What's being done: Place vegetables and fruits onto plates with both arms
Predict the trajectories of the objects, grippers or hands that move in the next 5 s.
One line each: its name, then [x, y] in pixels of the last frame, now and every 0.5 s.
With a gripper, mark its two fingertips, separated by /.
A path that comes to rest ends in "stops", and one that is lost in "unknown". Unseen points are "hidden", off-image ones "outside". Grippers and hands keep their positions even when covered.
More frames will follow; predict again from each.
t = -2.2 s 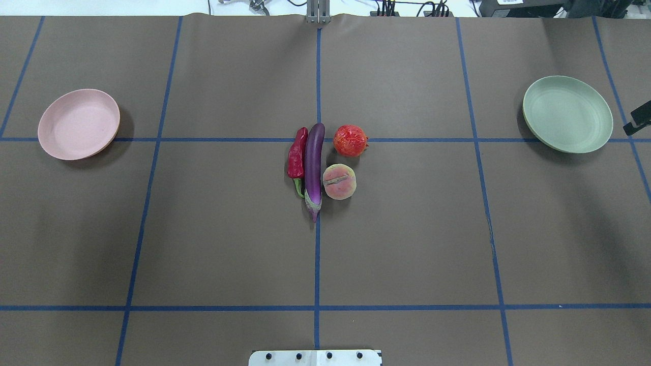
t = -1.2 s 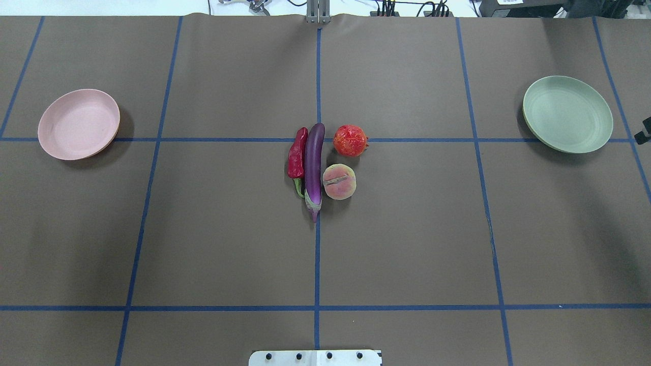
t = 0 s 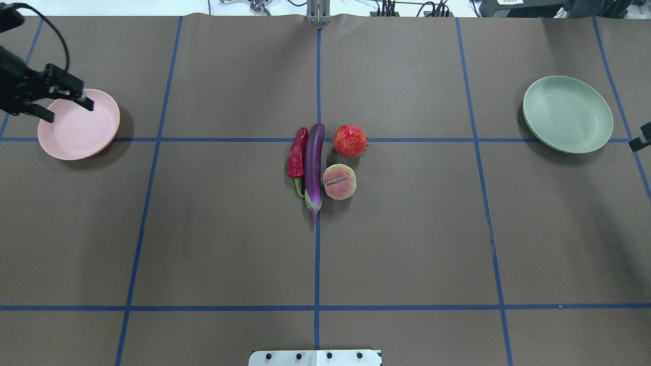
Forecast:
robot's left gripper: [53, 119]/[90, 109] [195, 135]/[233, 124] [265, 149]/[301, 149] [267, 149]/[290, 151] [267, 146]/[290, 145] [274, 145]/[296, 142] [278, 143]/[299, 140] [281, 144]/[301, 141] [282, 147]/[302, 144] [287, 150]/[300, 148] [291, 153]/[301, 152]
robot's right gripper: [632, 148]/outside [634, 154]/outside [634, 160]/outside stops

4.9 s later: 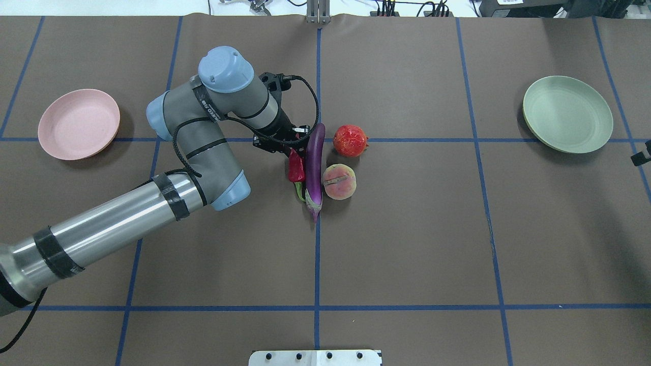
red chili pepper: [296, 162] [272, 135] [196, 104] [108, 102] [63, 123] stops
robot's left gripper: [291, 154]/[300, 152] [276, 122]/[286, 120] [186, 94]/[195, 90] [95, 94]/[104, 90] [51, 111]/[72, 104] [54, 102]/[87, 90] [120, 100]/[150, 82] [221, 124]/[252, 106] [250, 133]/[282, 115] [255, 133]/[286, 114] [267, 143]/[299, 124]
robot's right gripper: [634, 162]/outside [633, 161]/outside [625, 149]/outside [590, 128]/[623, 133] [550, 131]/[584, 136] [493, 133]/[530, 138] [415, 137]/[455, 145] [360, 124]/[396, 138] [340, 123]/[372, 140] [334, 135]/[365, 154] [340, 135]/[365, 150]

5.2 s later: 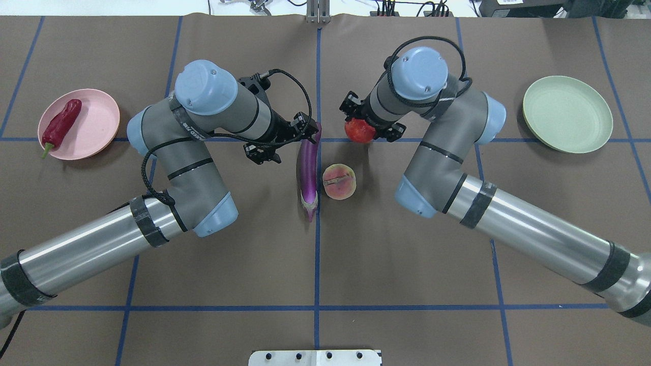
purple eggplant: [310, 168] [310, 168] [316, 168] [320, 166] [323, 165] [265, 146] [204, 126] [149, 112] [112, 118] [74, 124] [69, 125]
red pomegranate: [361, 127] [429, 78] [485, 62] [515, 68] [544, 74] [559, 92] [574, 110] [585, 124] hidden hidden hidden
pink-yellow peach: [339, 181] [339, 181] [339, 181] [348, 181] [357, 182] [352, 181] [347, 180] stops
robot's left gripper: [279, 156]/[311, 139] [298, 163]/[328, 149] [299, 159]/[327, 149] [307, 163]/[331, 156] [313, 161]/[328, 157] [302, 126]/[317, 121] [235, 105]/[250, 99] [128, 113]/[142, 110] [67, 122]/[83, 121] [61, 120]/[82, 119] [56, 103]/[95, 100]
robot's right gripper: [348, 120]/[374, 136] [413, 71]/[439, 88] [470, 55]/[498, 69] [501, 57]/[529, 69] [529, 67]/[558, 78] [555, 96]/[585, 104] [571, 116]/[601, 122] [558, 104]/[594, 111] [528, 92]/[564, 99] [461, 104]/[496, 118] [407, 129]/[442, 148]

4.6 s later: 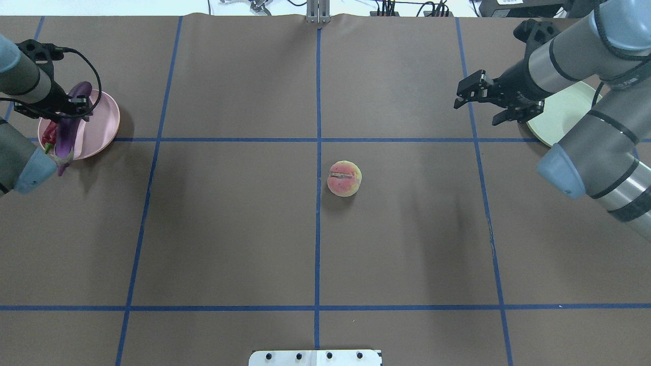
pink-yellow peach: [344, 179] [344, 179] [344, 179] [344, 179] [344, 179] [343, 178] [343, 176] [357, 152] [422, 104] [488, 93] [531, 116]
robot's left gripper: [60, 119]/[84, 118] [56, 102]/[96, 99] [65, 95]/[104, 90] [68, 95]/[107, 89] [69, 95]/[107, 89] [69, 95]/[107, 88] [69, 94]/[108, 87] [69, 93]/[108, 87] [71, 92]/[110, 84] stops
robot's right gripper: [456, 106]/[491, 121] [400, 133]/[435, 152] [350, 163]/[383, 186] [333, 169]/[363, 193] [328, 168]/[358, 192] [326, 167]/[355, 190] [330, 169]/[354, 188] [337, 150]/[361, 170] [403, 91]/[429, 109] [492, 72]/[521, 84] [529, 87]/[559, 97]

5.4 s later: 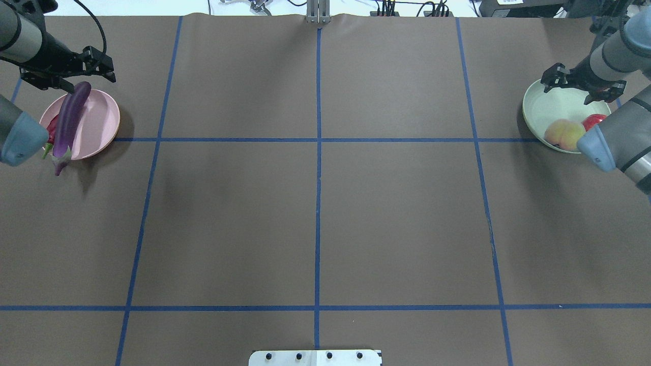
robot's left gripper: [74, 89]/[112, 79] [69, 95]/[107, 87] [19, 100]/[58, 105] outside outside outside outside outside outside stops
robot's right gripper: [547, 89]/[584, 100] [578, 73]/[616, 83] [616, 62]/outside outside outside outside outside outside stops

